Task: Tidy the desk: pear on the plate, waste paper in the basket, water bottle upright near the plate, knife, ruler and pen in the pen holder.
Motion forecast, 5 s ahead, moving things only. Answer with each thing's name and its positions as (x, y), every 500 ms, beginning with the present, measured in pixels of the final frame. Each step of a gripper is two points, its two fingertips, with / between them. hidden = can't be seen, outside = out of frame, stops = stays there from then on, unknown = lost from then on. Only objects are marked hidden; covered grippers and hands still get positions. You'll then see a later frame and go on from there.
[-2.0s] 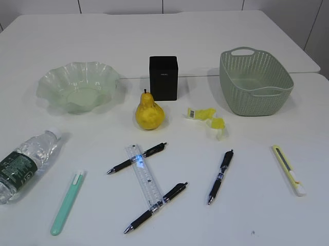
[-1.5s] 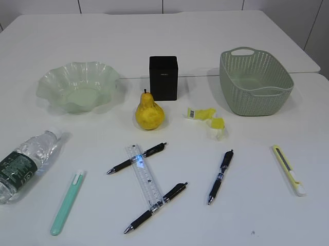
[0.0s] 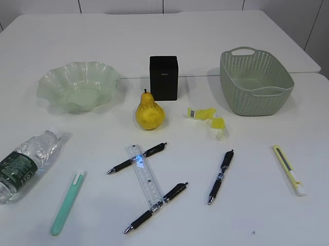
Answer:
robot's left gripper: outside outside outside (32, 7)/(56, 9) (75, 55)/(97, 59) (107, 63)/(128, 67) (142, 65)/(162, 69) (139, 82)/(157, 88) (141, 90)/(160, 95) (144, 95)/(162, 100) (145, 96)/(163, 100)
robot's right gripper: outside outside outside (316, 107)/outside (302, 109)/outside (292, 127)/(321, 131) (290, 130)/(319, 134) stops

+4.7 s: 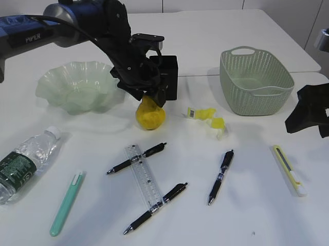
yellow pear: (151, 112) (150, 112) (150, 112) (149, 113) (149, 114) (144, 117) (141, 113) (135, 97) (110, 81) (81, 72) (75, 74)
robot's left gripper: (144, 98)/(162, 102) (146, 95)/(164, 100) (144, 98)/(161, 103) (142, 100)/(157, 104) (144, 101)/(153, 104) (140, 104)/(149, 107) (136, 98)/(145, 101) (133, 87)/(142, 89) (106, 65)/(116, 66) (67, 58)/(77, 59) (69, 63)/(79, 64)

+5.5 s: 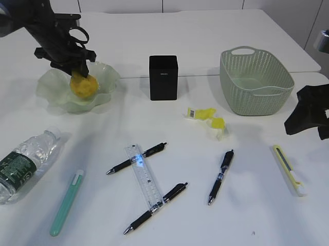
robot's left gripper: (76, 72)/(85, 72) (77, 77)/(86, 78) (74, 77)/(91, 78) (68, 65)/(88, 65) (42, 28)/(66, 28) outside outside outside stops
robot's right gripper: (289, 131)/(318, 135) (289, 134)/(319, 138) (289, 134)/(319, 138) (289, 133)/(318, 138) (280, 119)/(308, 123) (237, 117)/(257, 116) (218, 100)/(234, 95) (209, 119)/(223, 114) (209, 116)/(223, 110) (208, 120)/(222, 115) (207, 119)/(221, 113)

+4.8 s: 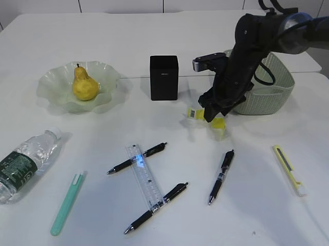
yellow crumpled waste paper: (208, 120) (208, 120) (208, 120) (208, 120) (208, 120) (209, 122) (203, 117) (209, 103) (231, 79) (253, 55) (258, 63)
robot's right gripper: (208, 120)/(222, 115) (205, 113)/(219, 108) (200, 117)/(211, 108) (202, 111)/(211, 101) (201, 116)/(209, 105) (201, 123)/(208, 114) (204, 122)/(205, 121) (199, 84)/(199, 83) (235, 44)/(235, 44) (269, 44)/(270, 44) (268, 59)/(268, 59)

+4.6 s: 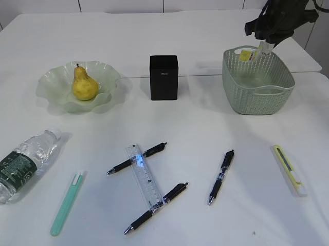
yellow crumpled waste paper: (256, 52) (258, 65) (260, 77) (261, 87) stops
robot's right gripper: (269, 46)/(270, 46) (266, 62)/(267, 62) (257, 67)/(275, 64) (265, 23)/(288, 22) outside outside outside outside outside outside outside

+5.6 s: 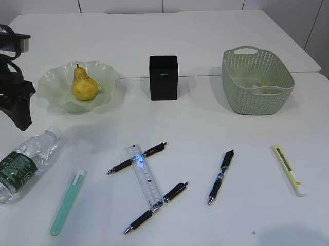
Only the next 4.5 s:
clear water bottle with green label: (24, 165) (24, 165) (24, 165) (24, 165) (24, 164) (24, 164) (25, 140) (23, 85) (28, 62) (47, 73)
robot's left gripper: outside/(22, 127) (6, 135)/(34, 141) (22, 131)/(47, 137) (22, 145)/(47, 151) (24, 153)/(49, 159) (29, 154)/(44, 157) (32, 136)/(47, 139) (21, 59)/(38, 61) (22, 49)/(39, 50) (44, 68)/(60, 69)

